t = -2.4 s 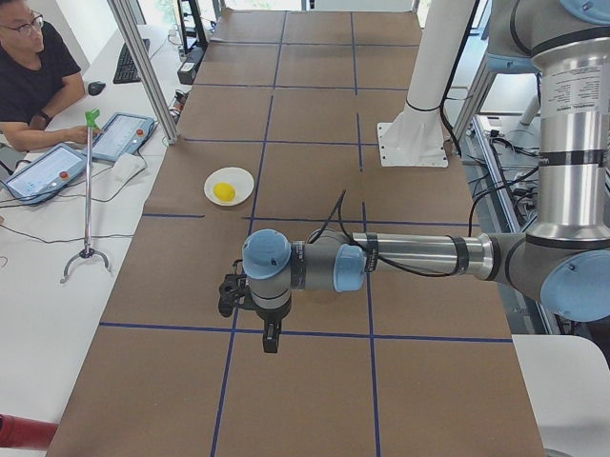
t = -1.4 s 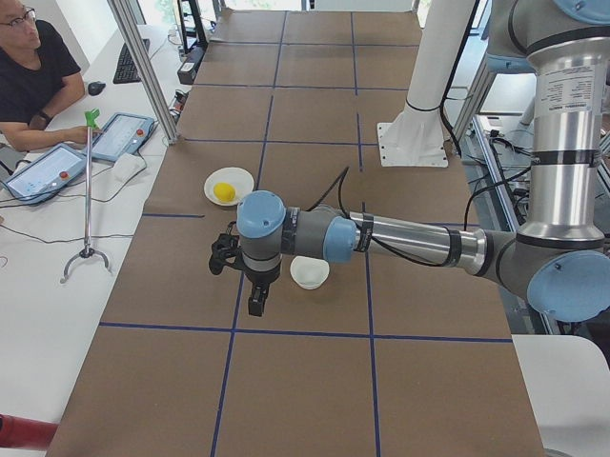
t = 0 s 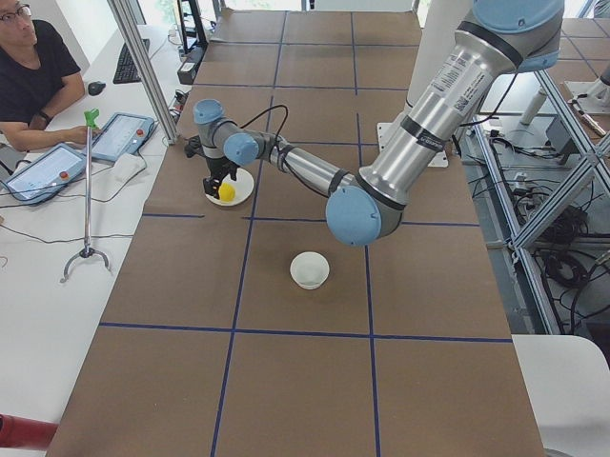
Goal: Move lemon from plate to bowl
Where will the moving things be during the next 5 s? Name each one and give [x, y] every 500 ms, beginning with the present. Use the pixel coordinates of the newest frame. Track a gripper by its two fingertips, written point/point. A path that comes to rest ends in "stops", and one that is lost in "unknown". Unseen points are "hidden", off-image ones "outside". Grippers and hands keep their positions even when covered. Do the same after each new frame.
yellow lemon: [224, 191] [224, 191] [224, 191] [222, 189] [221, 186] [219, 184] [241, 201] [266, 221] [287, 240] [302, 258] [307, 264]
black robot gripper: [215, 197]/[221, 185] [212, 196]/[217, 184] [208, 194]/[214, 184] [209, 193]/[214, 183] [210, 192]/[215, 182] [211, 191]/[216, 181] [235, 210]/[239, 199] [261, 231]/[264, 219] [283, 251]/[286, 238] [300, 269]/[301, 255] [306, 275]/[307, 261]

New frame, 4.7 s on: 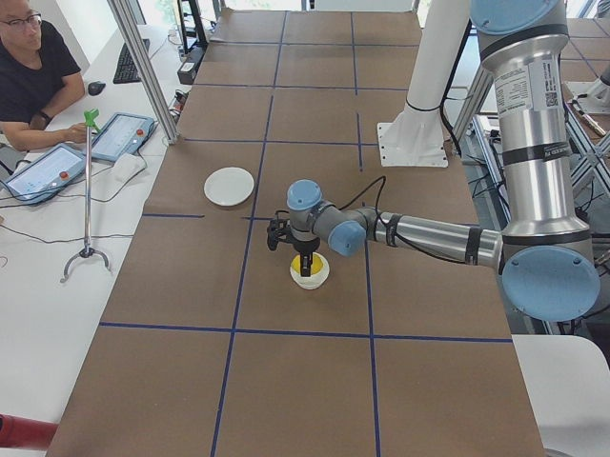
black robot gripper: [305, 275]/[306, 261] [306, 275]/[307, 261] [301, 274]/[303, 260] [296, 273]/[298, 259] [290, 272]/[294, 257] [291, 289]/[294, 274] [294, 311]/[296, 296] [296, 334]/[298, 319] [298, 344]/[299, 328] stops

